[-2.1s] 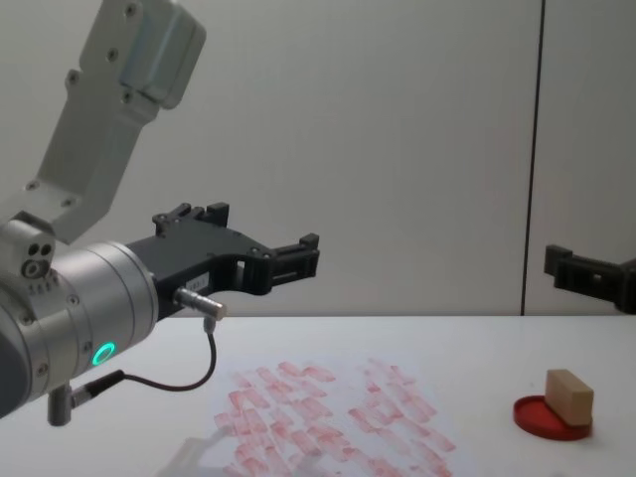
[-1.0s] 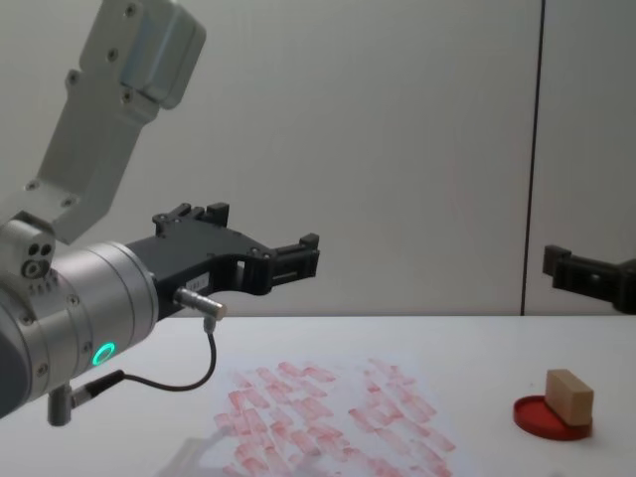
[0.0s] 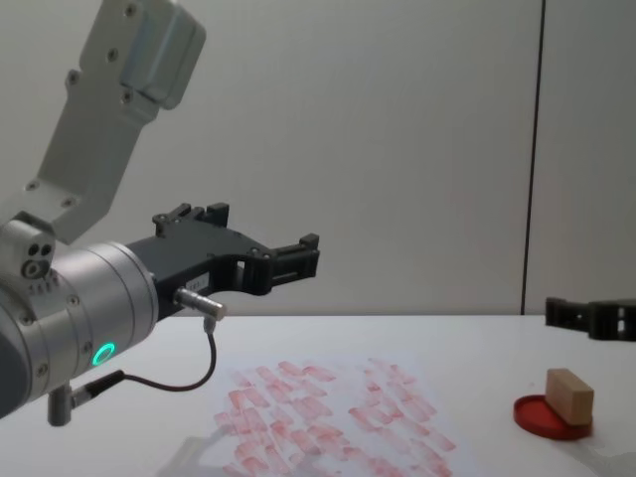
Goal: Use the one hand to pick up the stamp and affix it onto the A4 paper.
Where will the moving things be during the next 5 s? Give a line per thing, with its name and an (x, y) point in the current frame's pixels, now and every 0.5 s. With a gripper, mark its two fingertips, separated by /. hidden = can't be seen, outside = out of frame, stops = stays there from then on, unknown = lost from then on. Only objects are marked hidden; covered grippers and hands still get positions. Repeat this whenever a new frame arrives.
wooden block stamp: (569, 397) (569, 397) (569, 397) (568, 397) (564, 397) (560, 397) (535, 364) (496, 309) (452, 283) (400, 365) (389, 411)
round red ink pad: (553, 417) (553, 417) (553, 417) (552, 417) (550, 415) (547, 414) (544, 413) (540, 413) stops
robot's right gripper: (544, 312)/(630, 309) (515, 349)/(599, 346) (524, 379)/(581, 377) (544, 394)/(564, 393) (546, 414)/(566, 413) (543, 420)/(562, 419) (526, 335)/(545, 333) (487, 245)/(506, 241) (429, 287)/(447, 284) (377, 374)/(394, 371) (374, 420)/(391, 414)

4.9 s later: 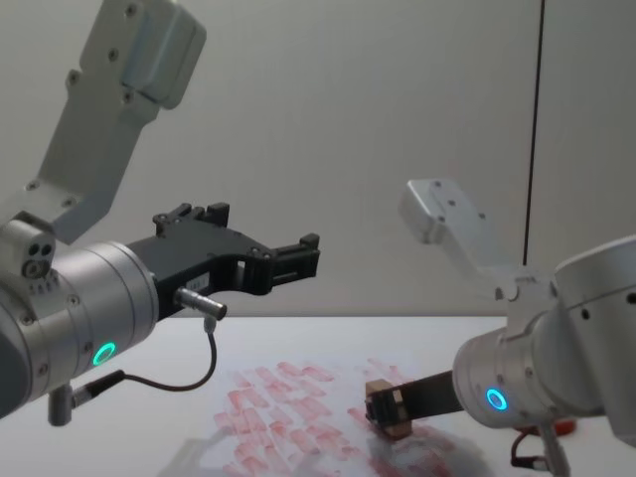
wooden block stamp: (389, 408) (392, 421) (393, 414) (396, 388) (424, 291) (469, 259) (498, 313) (528, 367) (532, 382) stops
round red ink pad: (537, 413) (538, 427) (540, 424) (544, 405) (539, 410) stops
A4 paper with red marks: (331, 422) (336, 433) (339, 427) (344, 403) (344, 409) stops
robot's right gripper: (373, 414)/(390, 408) (378, 443)/(396, 437) (379, 441)/(397, 436) (382, 400)/(399, 394) (404, 278)/(422, 273) (471, 245)/(489, 240) (503, 310)/(522, 306) (510, 376)/(528, 372) (502, 384)/(545, 376) (497, 330)/(577, 312) (513, 294)/(599, 271)

